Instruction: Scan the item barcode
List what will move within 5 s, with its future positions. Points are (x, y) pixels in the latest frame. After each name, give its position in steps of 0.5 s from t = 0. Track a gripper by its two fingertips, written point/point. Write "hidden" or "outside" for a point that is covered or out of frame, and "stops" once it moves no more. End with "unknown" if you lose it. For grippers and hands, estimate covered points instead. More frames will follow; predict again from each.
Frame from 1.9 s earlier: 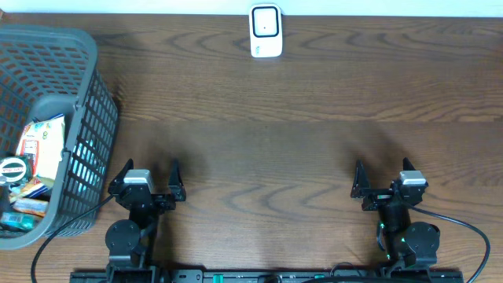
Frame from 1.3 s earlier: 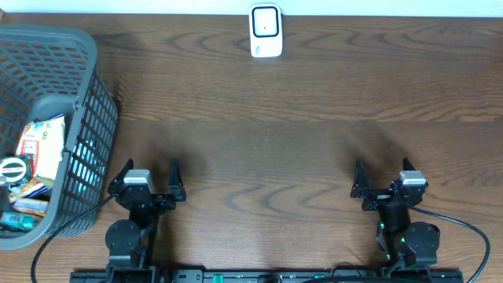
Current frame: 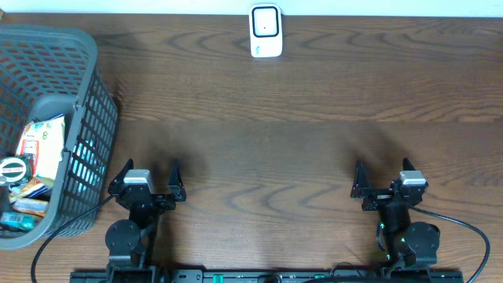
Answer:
robot's left gripper: (135, 161)/(176, 161) (135, 161)/(176, 161) (160, 156)/(195, 165) (157, 145)/(191, 173) (168, 76)/(206, 84) (72, 31)/(124, 15) outside outside/(11, 84) outside/(45, 111) (19, 132)/(63, 129) (28, 134)/(71, 135)

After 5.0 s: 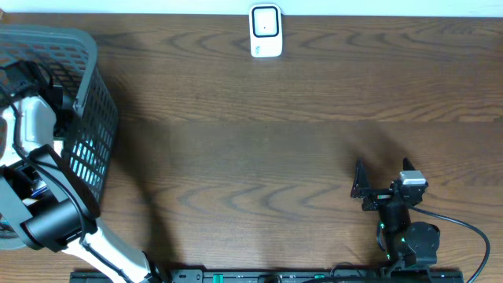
large white and yellow printed packet: (38, 156) (36, 157) (34, 157) (31, 152) (24, 118) (20, 55) (189, 49) (256, 101) (264, 109) (272, 118) (281, 127)
robot's left gripper: (28, 134)/(71, 135) (16, 148)/(58, 145) (28, 145)/(56, 142) (35, 141)/(37, 140) outside outside (180, 13)/(181, 13) (258, 79)/(259, 79) (258, 92)/(273, 91) (252, 84)/(270, 85) (270, 122)/(280, 123)

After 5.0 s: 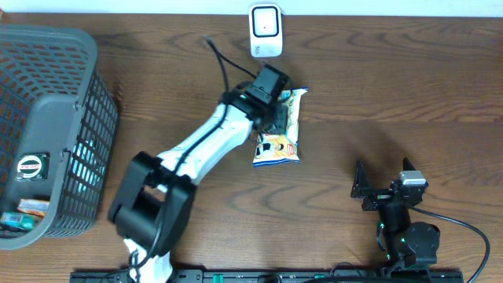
large white and yellow printed packet: (281, 127) (287, 128) (287, 129) (288, 130) (287, 131) (285, 128) (279, 114) (274, 110) stops
robot's left gripper: (270, 122)/(280, 123) (298, 138)/(308, 140) (274, 124)/(285, 126) (287, 159)/(297, 162) (291, 109)/(303, 112) (287, 120)/(298, 123) (270, 91)/(281, 92) (255, 90)/(268, 91) (260, 107)/(273, 108) (267, 103)/(280, 105) (217, 34)/(236, 34)

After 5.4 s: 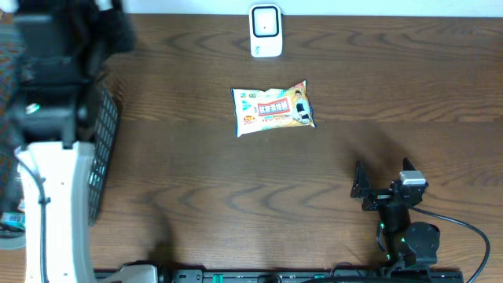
crinkled teal pouch: hidden hidden hidden hidden hidden hidden (19, 109) (74, 66) (176, 68) (202, 84) (208, 98)
robot's left gripper: (75, 10)/(108, 7) outside/(4, 114) (21, 159)/(51, 139) (57, 165)/(81, 146) (80, 173)/(94, 161) (86, 168)/(88, 166) (17, 113)/(20, 110) (70, 59)/(73, 57) (184, 71)/(188, 70) (213, 104)/(225, 102) (189, 95)/(223, 91)

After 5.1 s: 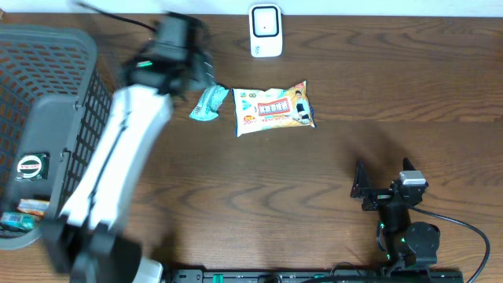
small orange tissue pack: (34, 207) hidden (34, 207) hidden hidden hidden hidden (28, 185) (24, 35) (163, 52) (216, 81)
small teal tissue pack: (18, 221) hidden hidden hidden (18, 221) (18, 221) (18, 221) (31, 205) hidden (31, 205) (31, 205)
robot's left gripper: (168, 79)/(205, 73) outside/(21, 84) outside/(20, 164) (12, 219)/(30, 182) (23, 219)/(40, 188) (31, 216)/(45, 185) (39, 204)/(42, 197) (21, 177)/(22, 175) (24, 40)/(25, 38) (168, 57)/(170, 57) (210, 89)/(217, 89)

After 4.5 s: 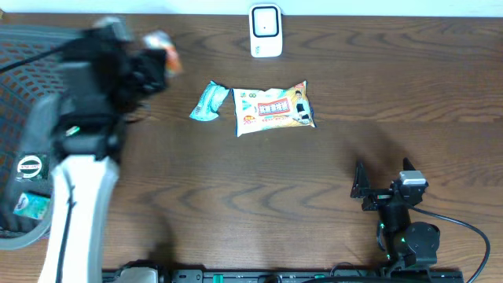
small orange tissue pack: (163, 52) (216, 81) (219, 95) (222, 109) stops
small teal tissue pack: (31, 205) (31, 205) (31, 205) (31, 205) hidden hidden hidden (28, 206) hidden (134, 37) (219, 65)
robot's left gripper: (168, 57)/(170, 57) (210, 89)/(217, 89) (207, 92)/(221, 91) (78, 57)/(113, 42) outside (6, 209)/(29, 176) (28, 208)/(44, 188) (38, 202)/(39, 201) (24, 164)/(24, 162) (38, 41)/(39, 40) (221, 67)/(222, 67)

